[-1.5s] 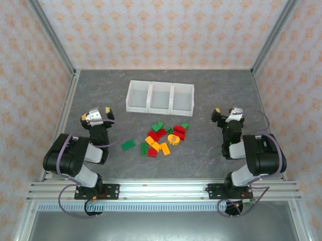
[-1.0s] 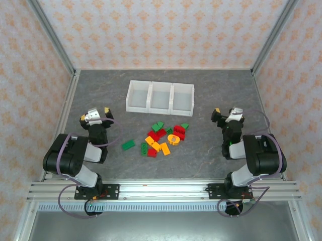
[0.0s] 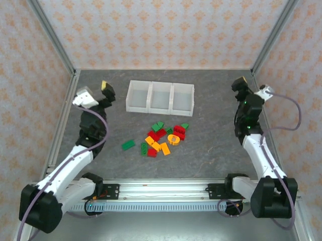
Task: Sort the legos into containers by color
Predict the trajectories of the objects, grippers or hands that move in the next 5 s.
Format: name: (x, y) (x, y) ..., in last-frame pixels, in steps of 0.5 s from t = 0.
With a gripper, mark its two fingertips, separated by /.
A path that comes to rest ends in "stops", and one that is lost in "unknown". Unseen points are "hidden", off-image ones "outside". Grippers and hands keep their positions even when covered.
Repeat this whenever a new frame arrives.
green rounded lego: (185, 126) hidden hidden hidden hidden hidden hidden (178, 106) hidden (177, 103) (177, 103)
robot's left gripper: (84, 91)/(103, 83) (101, 113)/(120, 109) (105, 123)/(124, 120) (108, 125)/(126, 123) stops
robot's right gripper: (243, 79)/(255, 92) (189, 113)/(203, 121) (182, 124)/(196, 132) (182, 124)/(192, 130) (186, 125)/(190, 127) (185, 106)/(189, 108) (178, 93)/(182, 94) (175, 100)/(186, 102) (173, 101)/(190, 106) (175, 126)/(191, 132) (172, 125)/(187, 132)

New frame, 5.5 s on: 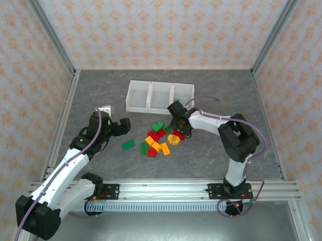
red curved lego: (179, 129) hidden hidden (160, 91) (162, 97) stops
robot's right gripper: (175, 126)/(184, 130) (173, 119)/(182, 123) (153, 80)/(162, 83) (157, 87)/(166, 91) (152, 84)/(168, 90) (167, 98)/(184, 105) (177, 123)/(194, 130) (173, 131)/(190, 137) (173, 131)/(188, 137) (173, 133)/(187, 138) (177, 134)/(185, 137)

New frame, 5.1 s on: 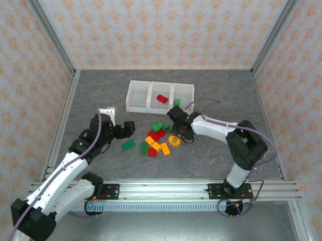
robot's left gripper: (114, 124)/(132, 123) (114, 124)/(132, 123) (114, 124)/(132, 123) (114, 124)/(132, 123) (114, 123)/(131, 123) (113, 124)/(131, 123) (111, 127)/(128, 124) (107, 125)/(125, 123) stops
robot's right gripper: (176, 131)/(185, 134) (164, 91)/(173, 94) (155, 87)/(164, 89) (159, 83)/(169, 86) (157, 82)/(172, 87) (172, 103)/(190, 107) (169, 141)/(186, 139) (169, 141)/(183, 138) (171, 142)/(181, 139) (171, 137)/(178, 136) (151, 98)/(158, 99)

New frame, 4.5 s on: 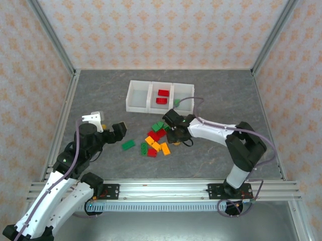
yellow oval lego: (175, 140) hidden hidden (136, 91) (141, 101) stops
robot's right gripper: (171, 139)/(179, 137) (154, 102)/(161, 103) (129, 83)/(135, 84) (131, 90)/(137, 90) (130, 89)/(142, 91) (140, 86)/(156, 88) (160, 113)/(177, 114) (165, 121)/(178, 122) (166, 123)/(175, 123) (170, 124)/(179, 124) (169, 120)/(181, 120)

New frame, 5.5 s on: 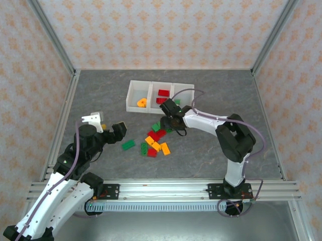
small green square lego: (169, 129) (169, 128) (172, 126) hidden hidden (179, 106) stops
robot's left gripper: (106, 125)/(123, 123) (106, 125)/(123, 123) (106, 125)/(123, 123) (106, 125)/(123, 123) (106, 125)/(123, 123) (108, 126)/(125, 124) (133, 129)/(150, 131) (152, 118)/(165, 121) (153, 122)/(164, 126) (156, 121)/(165, 125) (158, 121)/(164, 124)
robot's right gripper: (165, 126)/(177, 126) (168, 126)/(176, 126) (169, 120)/(175, 120) (175, 94)/(180, 94) (179, 95)/(188, 95) (180, 97)/(198, 99) (190, 116)/(208, 118) (198, 122)/(215, 124) (195, 124)/(212, 127) stops

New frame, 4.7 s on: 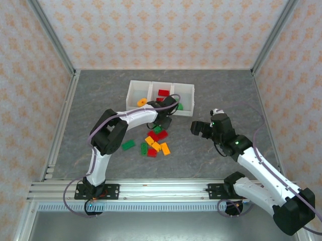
robot's left gripper: (158, 120)/(165, 124) (158, 121)/(164, 124) (157, 122)/(162, 124) (161, 105)/(166, 106) (176, 91)/(181, 91) (176, 89)/(186, 88) (168, 83)/(186, 83) (149, 115)/(166, 114) (143, 127)/(160, 122) (148, 131)/(160, 128) (152, 129)/(160, 128)
robot's right gripper: (195, 125)/(212, 127) (195, 125)/(212, 127) (195, 125)/(212, 127) (203, 120)/(221, 124) (217, 116)/(235, 123) (214, 116)/(231, 123) (210, 117)/(228, 122) (206, 118)/(223, 123) stops

